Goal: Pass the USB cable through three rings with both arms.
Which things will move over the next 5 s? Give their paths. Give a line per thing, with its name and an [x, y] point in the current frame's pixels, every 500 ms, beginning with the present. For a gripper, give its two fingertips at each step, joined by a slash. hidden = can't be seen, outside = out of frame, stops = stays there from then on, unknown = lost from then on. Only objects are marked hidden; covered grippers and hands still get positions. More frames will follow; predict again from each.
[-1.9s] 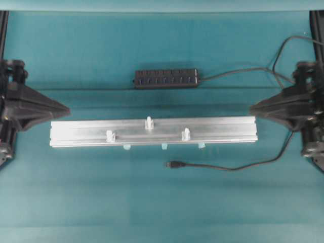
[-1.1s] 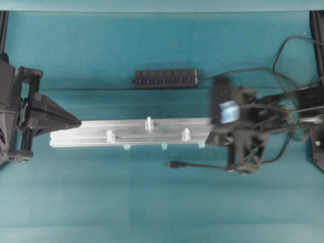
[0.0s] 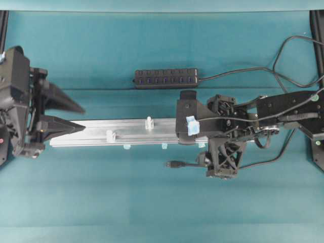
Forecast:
black USB cable: [243, 167] [243, 167] [243, 167] [243, 167] [243, 167] [243, 167] [243, 167] [243, 167] [245, 167] [248, 167] [264, 159]
robot's left gripper: [84, 105]/[84, 129] [84, 125]/[84, 125] [79, 119]/[79, 119] [78, 116]/[78, 116] [78, 116]/[78, 117] [77, 120]/[77, 121] [77, 121]/[77, 122] [77, 121]/[77, 122] [78, 120]/[78, 121] [78, 120]/[78, 121] [77, 117]/[77, 118]
robot's right gripper: [196, 159]/[197, 136] [197, 155]/[197, 155] [194, 165]/[194, 158] [192, 176]/[193, 152] [189, 178]/[190, 155] [192, 178]/[193, 155] [191, 176]/[191, 154] [190, 171]/[190, 158] [190, 166]/[190, 165] [191, 167]/[191, 167] [208, 162]/[208, 162]

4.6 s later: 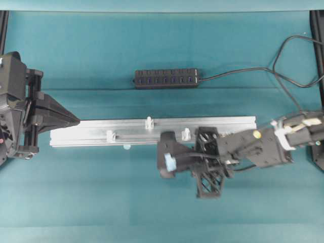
black USB cable: [249, 167] [268, 156] [268, 152] [268, 148] [266, 146] [259, 146] [256, 147] stops
robot's left gripper: [78, 120]/[78, 121] [78, 116]/[78, 117] [80, 113]/[80, 115] [80, 114]/[80, 115] [80, 117]/[80, 119] [81, 116]/[81, 117] [112, 107]/[113, 129] [143, 113]/[146, 141] [164, 117]/[165, 145] [173, 119]/[174, 147] [176, 123]/[178, 149]
robot's right gripper: [193, 170]/[193, 169] [217, 154]/[217, 153] [238, 130]/[238, 129] [225, 132]/[225, 132] [213, 132]/[213, 131] [202, 133]/[202, 132] [195, 133]/[195, 133] [195, 136]/[195, 135] [194, 137]/[194, 137] [193, 137]/[193, 137] [191, 138]/[191, 137]

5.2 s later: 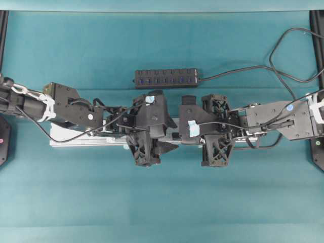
black USB cable: [254, 148] [254, 148] [254, 148] [253, 147] [250, 146] [246, 145] [246, 145] [246, 145] [246, 146] stops
robot's left gripper: [178, 123]/[179, 149] [178, 127]/[180, 147] [180, 133]/[181, 140] [177, 132]/[178, 140] [171, 130]/[172, 138] [171, 125]/[172, 133] [171, 125]/[171, 133] [170, 124]/[171, 133] [167, 124]/[167, 132] [155, 112]/[157, 135] [134, 110]/[135, 132]
robot's right gripper: [192, 138]/[192, 137] [191, 138]/[191, 137] [191, 139]/[191, 138] [192, 144]/[192, 134] [200, 147]/[200, 121] [181, 140]/[182, 116] [175, 131]/[176, 118] [173, 129]/[173, 127] stops

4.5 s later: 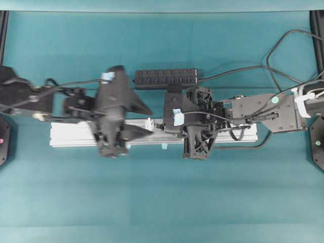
black USB cable: [245, 148] [244, 147] [242, 146] [241, 145] [241, 143] [240, 142] stops
robot's left gripper: [155, 112]/[156, 135] [134, 110]/[135, 132] [118, 108]/[118, 131] [101, 105]/[101, 127] [100, 105]/[101, 128] [100, 105]/[101, 128] [110, 110]/[111, 132] [128, 115]/[129, 135] [134, 114]/[135, 134] [137, 114]/[138, 134] [141, 115]/[143, 133]
robot's right gripper: [172, 129]/[172, 128] [172, 128]/[172, 127] [167, 123]/[167, 122] [163, 123]/[163, 121] [163, 126]/[163, 125] [157, 127]/[157, 125] [151, 125]/[152, 124] stops

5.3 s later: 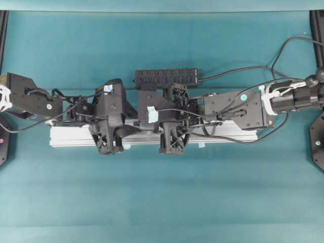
black USB cable: [238, 141] [238, 141] [238, 141] [233, 143] [231, 144] [230, 145] [229, 145] [229, 146] [229, 147] [227, 147] [225, 145]
robot's left gripper: [142, 117]/[143, 131] [143, 120]/[143, 127] [140, 120]/[141, 128] [134, 120]/[134, 128] [130, 117]/[131, 125] [130, 116]/[130, 124] [129, 119]/[129, 127] [128, 119]/[128, 128] [114, 107]/[115, 129] [68, 102]/[69, 124] [57, 102]/[57, 125]
robot's right gripper: [149, 126]/[149, 124] [149, 126]/[149, 124] [152, 133]/[153, 119] [152, 137]/[153, 111] [143, 134]/[145, 108] [137, 131]/[139, 105] [135, 122]/[135, 118] [133, 125]/[133, 123] [134, 127]/[134, 125] [134, 132]/[134, 131] [130, 133]/[130, 131]

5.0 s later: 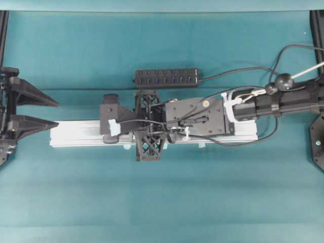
black USB cable: [225, 145] [224, 144] [221, 144] [219, 143] [212, 136] [208, 131] stops
robot's left gripper: [57, 102]/[57, 125] [58, 102]/[58, 124] [53, 102]/[53, 124] [52, 102]/[53, 124] [53, 105]/[54, 126] [66, 110]/[66, 131] [80, 119]/[81, 138] [93, 124]/[94, 143] [101, 124]/[102, 143] [104, 125]/[105, 144] [106, 132]/[106, 139]
robot's right gripper: [130, 133]/[130, 131] [128, 136]/[128, 135] [122, 137]/[122, 135] [116, 139]/[117, 137] [111, 139]/[111, 137] stops

